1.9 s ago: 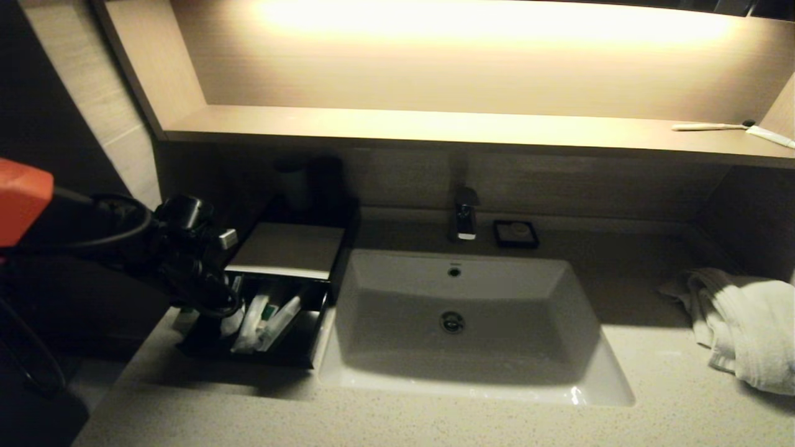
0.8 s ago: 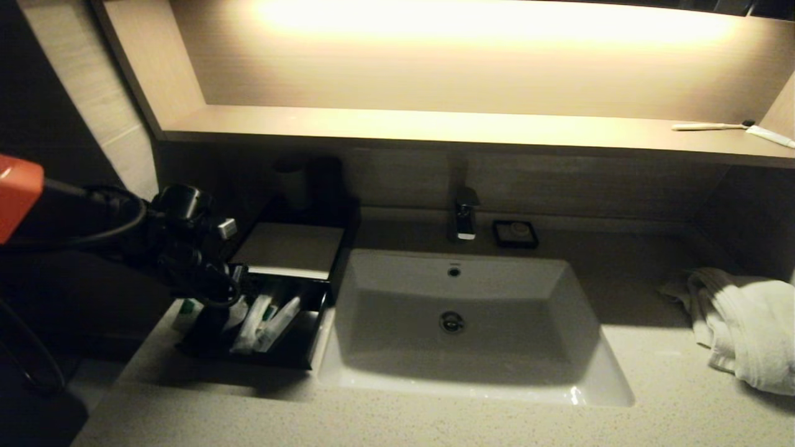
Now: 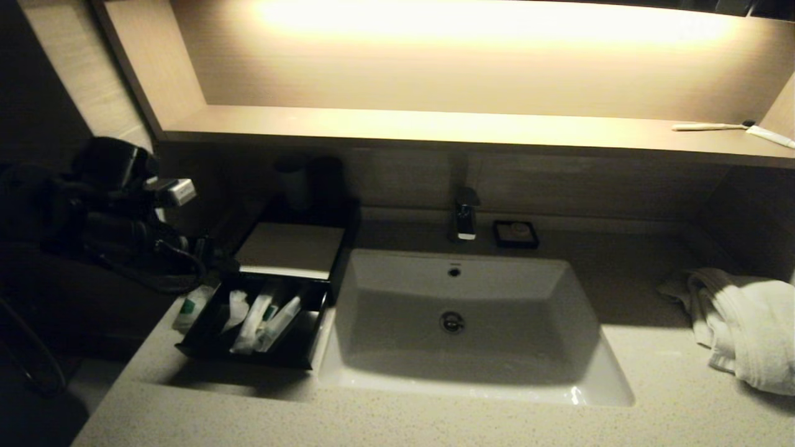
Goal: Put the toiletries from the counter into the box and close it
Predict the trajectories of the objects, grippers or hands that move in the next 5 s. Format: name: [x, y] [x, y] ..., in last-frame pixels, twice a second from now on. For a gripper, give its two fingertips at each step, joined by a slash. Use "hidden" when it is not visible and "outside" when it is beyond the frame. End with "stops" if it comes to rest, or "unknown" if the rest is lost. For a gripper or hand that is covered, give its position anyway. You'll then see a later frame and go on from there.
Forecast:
robot's left gripper: [184, 271]/[235, 270] [165, 273]/[167, 273] [174, 287]/[175, 286] [181, 295]/[183, 294] [177, 298]/[179, 297] [180, 294]/[186, 289] [173, 301]/[205, 275] [169, 311]/[212, 276] [167, 319]/[215, 282] [168, 324]/[217, 287] [169, 326]/[218, 288]

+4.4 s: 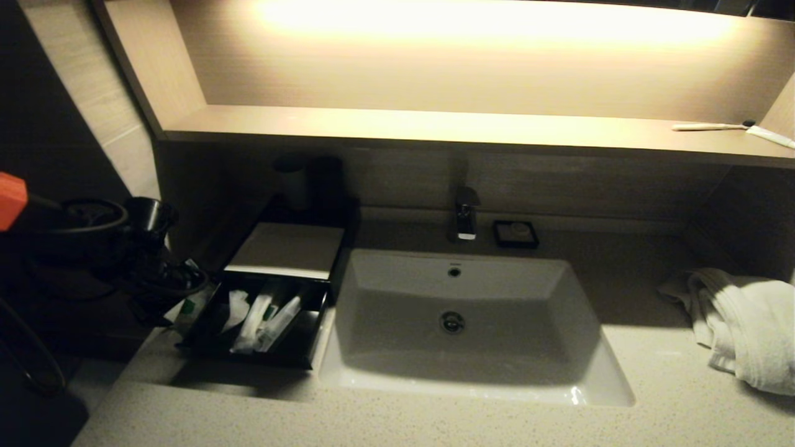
white packet with green label: [194, 308] [194, 308] [194, 308] [195, 307] [186, 292] [185, 278] [223, 284] [261, 318] [276, 318] [286, 318] [293, 320]
robot's left gripper: [168, 323]/[217, 286] [169, 326]/[218, 288] [179, 318]/[210, 295] [192, 306]/[196, 304] [182, 291]/[184, 290] [177, 274]/[178, 273] [223, 278]/[225, 278] [261, 305]/[262, 305] [271, 310]/[273, 311] [279, 310]/[280, 311] [282, 314]/[283, 315]

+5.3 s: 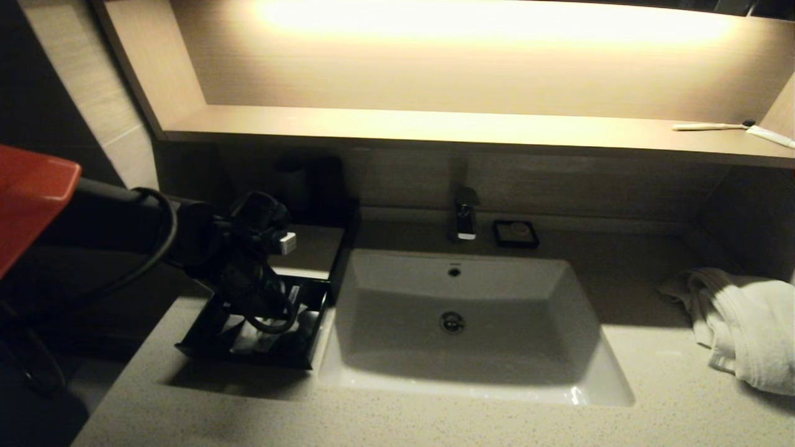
robot's left gripper: [285, 317]/[287, 317] [290, 321]/[291, 322] [277, 322]/[303, 326] [263, 309]/[308, 316] [256, 305]/[310, 313] [251, 308]/[297, 314] [271, 324]/[273, 324] [275, 329]/[276, 329] stops

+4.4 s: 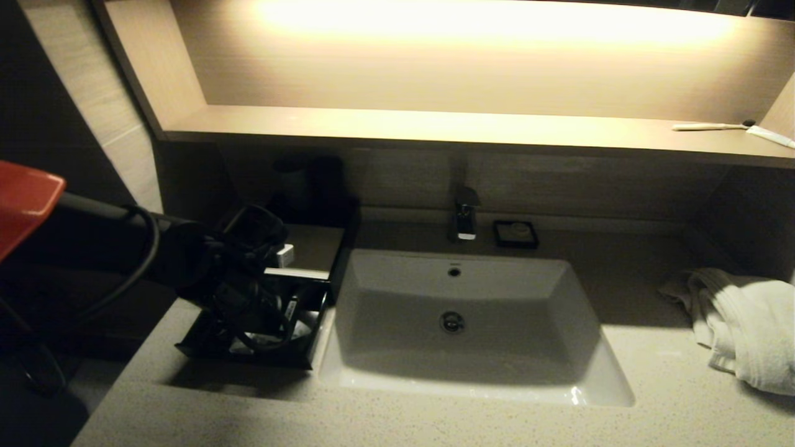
white packet with green label: [284, 332] [284, 332] [284, 333] [284, 332] [282, 331] [282, 330] [282, 330] [283, 328] [286, 319] [290, 309] [293, 302]
small white packet: hidden hidden hidden [235, 310] [235, 310] [235, 310] [235, 310] [236, 309] [241, 301] [246, 294] [250, 289]
black box drawer: [256, 322] [256, 322] [256, 322] [256, 322] [256, 322] [256, 322] [256, 322] [257, 320] [261, 312] [265, 303] [269, 297]
robot's left gripper: [282, 330]/[284, 331] [277, 330]/[278, 331] [278, 333]/[279, 333] [276, 322]/[277, 322] [256, 316]/[257, 316] [220, 358]/[222, 358] [220, 376]/[221, 376] [235, 369]/[237, 369] [246, 353]/[247, 353] [254, 340]/[255, 340] [260, 333]/[261, 334]

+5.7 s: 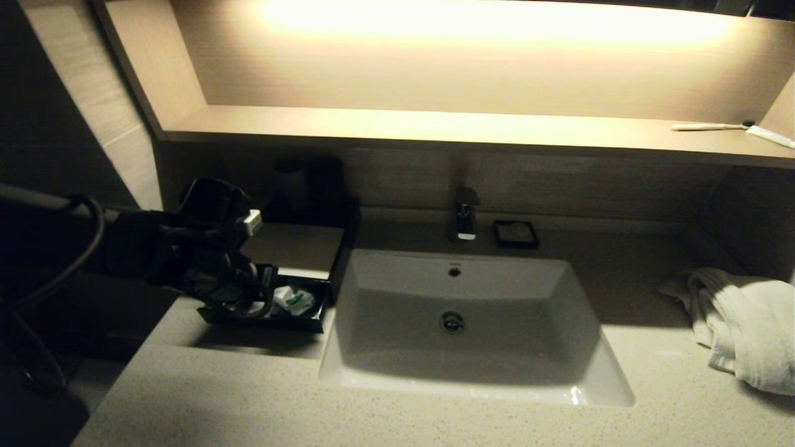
black box drawer: [270, 294] [270, 294] [270, 294] [270, 294] [270, 294] [270, 294] [270, 294] [270, 294] [273, 290] [277, 282] [281, 273]
robot's left gripper: [261, 292]/[263, 292] [273, 290]/[274, 290] [278, 294]/[279, 294] [277, 294]/[279, 294] [266, 285]/[267, 285] [249, 330]/[251, 330] [252, 341]/[253, 341] [261, 335]/[263, 336] [269, 327]/[271, 327] [275, 315]/[277, 315] [281, 303]/[282, 303]

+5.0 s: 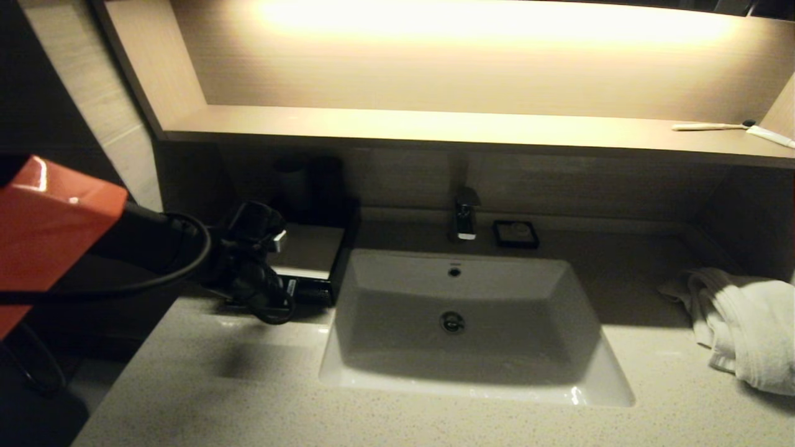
robot's left gripper: [281, 303]/[282, 303] [284, 296]/[285, 296] [280, 297]/[281, 297] [256, 301]/[258, 301] [212, 273]/[214, 273] [165, 253]/[167, 253] [66, 281]/[68, 281] outside outside outside outside

